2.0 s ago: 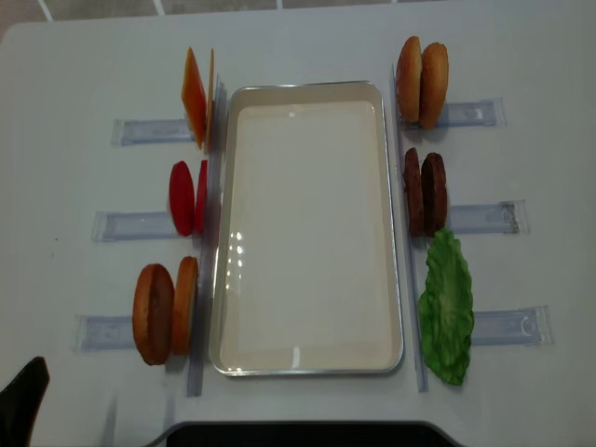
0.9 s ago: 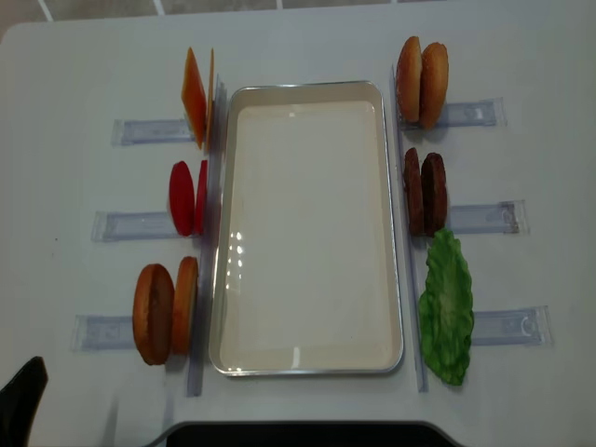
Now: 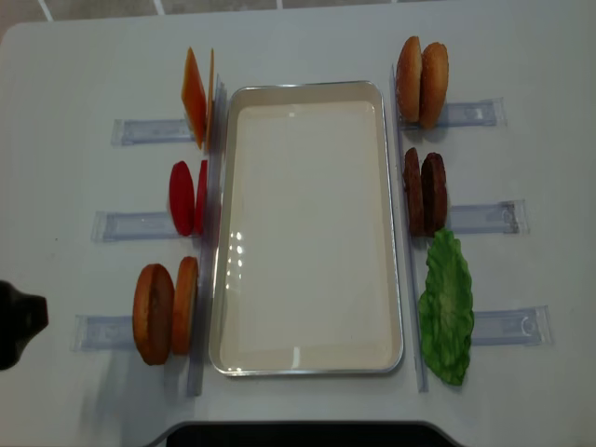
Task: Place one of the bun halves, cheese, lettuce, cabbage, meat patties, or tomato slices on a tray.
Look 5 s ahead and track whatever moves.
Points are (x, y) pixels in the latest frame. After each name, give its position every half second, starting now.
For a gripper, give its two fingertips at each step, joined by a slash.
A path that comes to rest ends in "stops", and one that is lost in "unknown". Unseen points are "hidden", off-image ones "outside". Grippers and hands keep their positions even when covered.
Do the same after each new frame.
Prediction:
bun half with pale cut face: (185, 305) (185, 305) (185, 305) (185, 305) (185, 305) (185, 305) (185, 306) (183, 308) (181, 309) (188, 293) (212, 260)
black robot gripper: (44, 320)/(45, 302) (75, 273)/(79, 254) (106, 268)/(113, 249) (168, 291)/(182, 270) (187, 297)/(212, 272) (188, 290)/(217, 269) (177, 298)/(213, 298) (176, 301)/(203, 300) (176, 303)/(194, 300) (184, 286)/(201, 281) (211, 255)/(225, 246)

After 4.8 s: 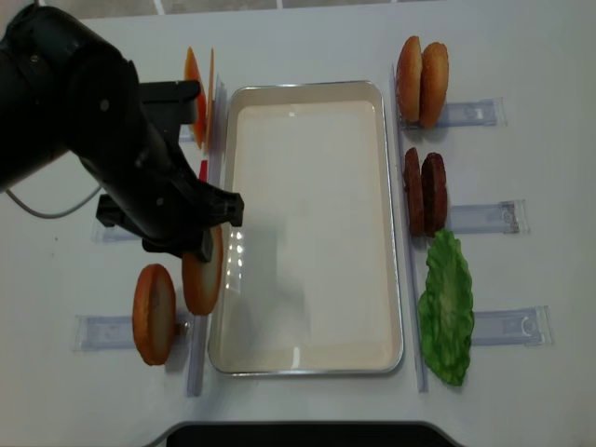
bun half with pale cut face: (202, 265) (233, 249) (264, 248) (296, 255) (306, 263) (308, 269) (311, 267) (310, 269) (306, 274) (302, 279) (302, 278)
black robot gripper: (201, 260)/(216, 251) (232, 246)/(245, 237) (260, 242)/(265, 243) (291, 245)/(287, 254) (303, 253)/(298, 261) (305, 261)/(300, 268) (308, 259)/(302, 267) (309, 260)/(299, 270) (307, 264)/(292, 279) (306, 268)/(285, 286) (301, 266)/(277, 282)

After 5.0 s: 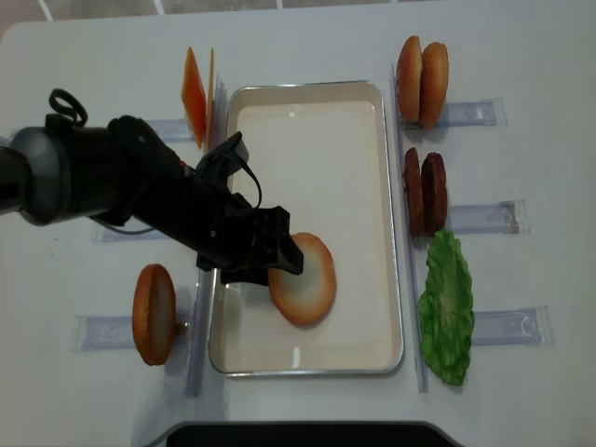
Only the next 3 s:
black robot gripper: (301, 266)/(277, 282) (282, 261)/(251, 271) (189, 247)/(147, 241) (128, 224)/(94, 218) (79, 218)/(55, 217) (49, 270)/(30, 285) (19, 322)/(5, 352)

